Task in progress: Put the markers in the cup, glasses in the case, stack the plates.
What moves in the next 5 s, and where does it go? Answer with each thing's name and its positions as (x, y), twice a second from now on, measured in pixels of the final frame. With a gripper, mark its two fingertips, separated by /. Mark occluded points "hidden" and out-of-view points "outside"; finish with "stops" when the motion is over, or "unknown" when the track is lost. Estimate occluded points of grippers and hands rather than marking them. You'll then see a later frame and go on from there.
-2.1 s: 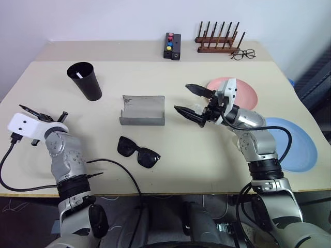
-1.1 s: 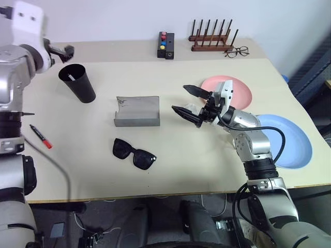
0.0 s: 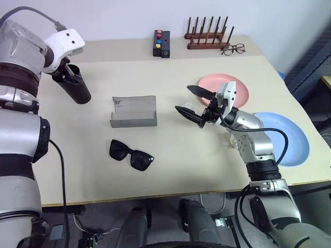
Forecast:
black cup: (72, 84) (71, 84) (71, 83) (70, 81) (70, 88) (73, 97) (76, 102) (78, 103) (74, 104) (75, 104) (79, 102)
left gripper: (74, 78)/(83, 82) (76, 83)/(83, 86) (79, 87)/(83, 89) (77, 83)/(81, 85) (75, 88)/(79, 90) (77, 97)/(81, 99) (79, 102)/(85, 106) (78, 89)/(91, 104) (42, 48)/(70, 66) outside (0, 134)/(0, 124)
right gripper: (187, 86)/(175, 106) (187, 86)/(175, 106) (187, 86)/(174, 106) (187, 88)/(175, 107) (187, 87)/(174, 107) (186, 88)/(174, 107) (186, 88)/(174, 107) (186, 88)/(174, 107) (186, 88)/(174, 107) (183, 88)/(172, 108) (178, 89)/(168, 110)

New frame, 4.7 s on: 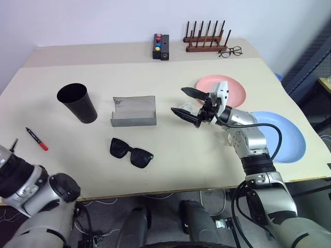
black marker with red cap: (37, 139) (40, 137) hidden hidden hidden hidden hidden (8, 55) (38, 36) (47, 41) (58, 46)
left gripper: outside (0, 134)/(0, 124) (8, 139)/(29, 128) (14, 146)/(35, 132) (21, 143)/(36, 134) (22, 134)/(27, 130) (4, 120)/(4, 117) (4, 48)/(6, 47) (37, 39)/(43, 37) (45, 47)/(52, 45) (57, 51)/(63, 49)
right gripper: (181, 89)/(171, 109) (175, 89)/(167, 111) (176, 89)/(168, 111) (179, 104)/(176, 128) (178, 110)/(178, 135) (178, 110)/(178, 136) (178, 109)/(177, 135) (180, 109)/(178, 133) (184, 109)/(182, 134) (184, 107)/(181, 132) (182, 105)/(179, 130)

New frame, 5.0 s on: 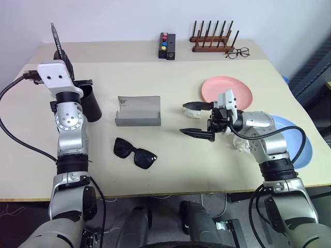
left gripper: (57, 51)/(63, 49) (42, 51)/(76, 50) (85, 50)/(114, 56) (119, 72)/(136, 88) (127, 86)/(136, 104) (129, 95)/(133, 114) (132, 104)/(131, 125) (132, 104)/(130, 123) (134, 103)/(131, 120) (134, 106)/(131, 124) (136, 112)/(134, 123)
right gripper: (182, 105)/(179, 130) (183, 105)/(179, 130) (186, 104)/(183, 129) (195, 108)/(188, 129) (201, 110)/(192, 131) (203, 111)/(194, 133) (205, 112)/(196, 134) (205, 113)/(197, 136) (206, 114)/(198, 136) (207, 114)/(199, 136) (209, 113)/(200, 136)

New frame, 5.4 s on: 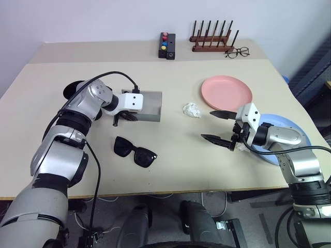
grey glasses case: (141, 106) (145, 102) (151, 112) (156, 123) (165, 121) (165, 125) stops
left gripper: (139, 117)/(138, 120) (142, 114)/(142, 117) (146, 123)/(147, 126) (152, 132)/(152, 136) (162, 130)/(162, 136) (165, 126)/(163, 142) (147, 124)/(141, 148) (144, 131)/(139, 153) (136, 137)/(131, 159) (137, 132)/(133, 153) (145, 143)/(141, 165)
right gripper: (209, 113)/(201, 135) (209, 113)/(201, 135) (211, 114)/(202, 136) (212, 114)/(202, 136) (214, 116)/(203, 137) (214, 115)/(203, 136) (214, 114)/(202, 136) (213, 117)/(202, 137) (213, 120)/(202, 140) stops

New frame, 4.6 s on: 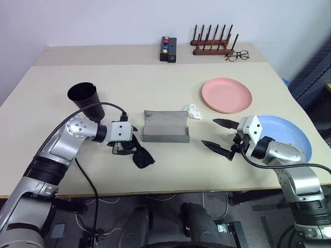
black sunglasses: (136, 151) (140, 156) (138, 156) (136, 159) (135, 162) (136, 162) (137, 161) (142, 160) (147, 154) (153, 133) (156, 118)
left gripper: (138, 130)/(134, 152) (147, 146)/(143, 168) (138, 132)/(138, 153) (133, 144)/(133, 166) (130, 153)/(131, 175) (131, 146)/(136, 164) (138, 150)/(140, 163) (144, 154)/(145, 158) (149, 149)/(150, 153) (155, 130)/(156, 134) (157, 115)/(158, 119)
right gripper: (213, 120)/(201, 141) (215, 119)/(203, 139) (213, 116)/(201, 137) (214, 118)/(201, 138) (214, 118)/(201, 138) (214, 118)/(201, 138) (214, 118)/(202, 138) (214, 117)/(201, 136) (214, 115)/(201, 135) stops

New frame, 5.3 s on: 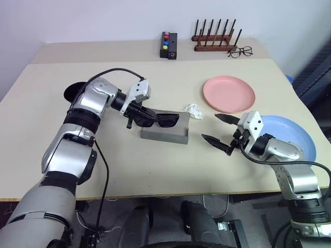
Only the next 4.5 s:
grey glasses case: (165, 126) (163, 126) (164, 126) (164, 126) (165, 126) (164, 128) (163, 133) (162, 138) stops
black sunglasses: (156, 120) (162, 126) (164, 128) (164, 128) (165, 128) (164, 129) hidden hidden hidden hidden
left gripper: (158, 117)/(158, 121) (165, 122)/(165, 126) (164, 120)/(161, 138) (171, 82)/(175, 102) (169, 98)/(168, 100) (167, 107)/(167, 110) (167, 111)/(166, 113) (166, 114)/(165, 116) (174, 107)/(179, 120) (179, 111)/(188, 132)
right gripper: (215, 114)/(201, 134) (215, 116)/(202, 135) (216, 118)/(204, 138) (233, 128)/(222, 149) (237, 127)/(224, 148) (235, 126)/(222, 147) (233, 125)/(221, 147) (231, 125)/(219, 147) (253, 126)/(236, 146) (271, 133)/(252, 150)

